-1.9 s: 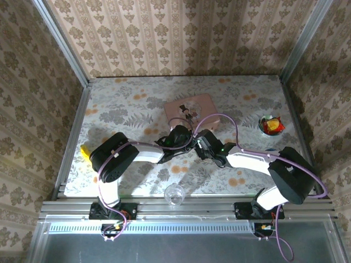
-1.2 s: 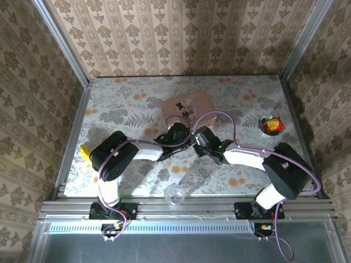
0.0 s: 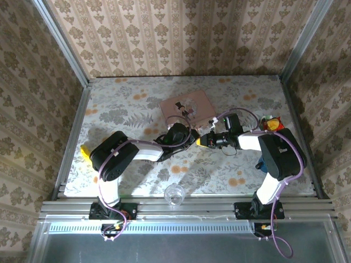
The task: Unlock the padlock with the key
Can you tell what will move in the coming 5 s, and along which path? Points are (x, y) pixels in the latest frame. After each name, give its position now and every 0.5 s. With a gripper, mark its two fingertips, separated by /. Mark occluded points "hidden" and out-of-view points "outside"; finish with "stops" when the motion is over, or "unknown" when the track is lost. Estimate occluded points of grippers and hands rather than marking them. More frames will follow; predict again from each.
robot's right gripper: (197, 142)/(198, 143) (201, 138)/(205, 138) (199, 143)/(205, 140) (198, 144)/(203, 141) (198, 145)/(203, 141) (199, 142)/(199, 141) (198, 142)/(198, 142) (196, 142)/(196, 142) (196, 141)/(198, 141) (201, 136)/(207, 136) (200, 143)/(205, 140)

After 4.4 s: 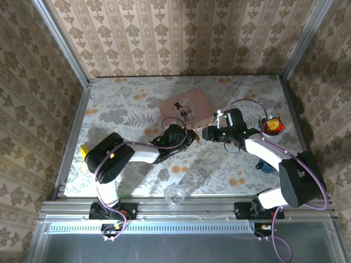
robot's left gripper: (196, 136)/(196, 135) (195, 138)/(196, 137) (196, 137)/(196, 136) (196, 137)/(196, 136) (196, 133)/(196, 132) (196, 132)/(196, 131) (196, 136)/(199, 130) (191, 146)/(198, 132) (185, 139)/(196, 127) (166, 131)/(181, 122) (148, 121)/(165, 114)
robot's right gripper: (202, 134)/(208, 134) (200, 143)/(205, 141) (196, 145)/(201, 142) (198, 143)/(200, 141) (198, 138)/(199, 137) (197, 137)/(198, 137) (198, 135)/(199, 135) (200, 134)/(201, 135) (199, 135)/(204, 135) (198, 128)/(204, 128) (196, 124)/(201, 124)

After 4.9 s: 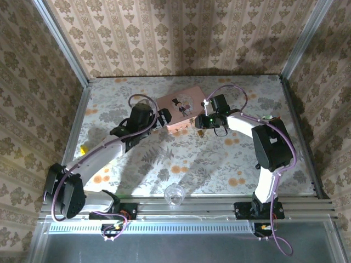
small metal key: (201, 137) (200, 136) (198, 138) (197, 139) (196, 139) (195, 138) (194, 137) (192, 136) (193, 135) (194, 135) (196, 133)
robot's left gripper: (151, 122)/(167, 114) (150, 122)/(167, 116) (150, 123)/(167, 117) (150, 124)/(167, 118) (153, 124)/(171, 120) (155, 125)/(172, 120) (156, 125)/(173, 120) (156, 125)/(173, 119) (158, 125)/(172, 120) stops
robot's right gripper: (196, 124)/(201, 123) (195, 127)/(199, 127) (194, 128)/(197, 128) (195, 128)/(195, 128) (194, 127)/(195, 127) (196, 126)/(196, 126) (196, 125)/(196, 126) (196, 125)/(196, 125) (197, 125)/(197, 125) (198, 124)/(198, 124) (200, 123)/(200, 123)

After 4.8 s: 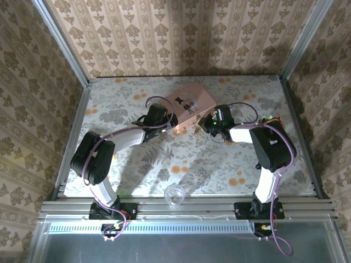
pink tin box: (188, 106) (189, 106) (191, 106) (191, 107) (191, 107) (191, 107) (191, 107) (191, 107) (191, 106) (189, 109) (186, 113)
brass padlock: (198, 127) (203, 125) (209, 123) (214, 122) (222, 128) (228, 139) stops
small metal key: (194, 134) (199, 132) (205, 130) (210, 128) (219, 135) (226, 146) (224, 147) (220, 147) stops
robot's left gripper: (160, 125)/(173, 120) (161, 125)/(174, 120) (156, 134)/(169, 129) (154, 134)/(168, 128) (146, 130)/(162, 122) (134, 134)/(150, 125) (131, 136)/(146, 126) (146, 126)/(162, 118) (157, 121)/(172, 115) (164, 119)/(174, 114) (162, 113)/(170, 110)
robot's right gripper: (200, 123)/(200, 124) (201, 122)/(202, 122) (213, 117)/(213, 117) (216, 120)/(216, 120) (224, 121)/(225, 121) (228, 137)/(228, 137) (224, 137)/(230, 137) (223, 111)/(232, 113) (215, 95)/(223, 97) (210, 92)/(216, 94) (208, 109)/(213, 111)

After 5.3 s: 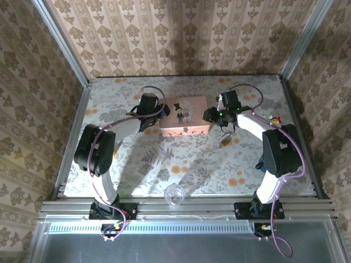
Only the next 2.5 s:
robot's left gripper: (160, 114)/(167, 110) (136, 115)/(151, 106) (97, 137)/(116, 129) (100, 134)/(121, 132) (103, 131)/(122, 130) (111, 121)/(129, 123)
robot's right gripper: (204, 118)/(210, 120) (215, 111)/(230, 114) (238, 122)/(260, 124) (237, 124)/(258, 124) (235, 123)/(255, 122) (231, 124)/(249, 122)

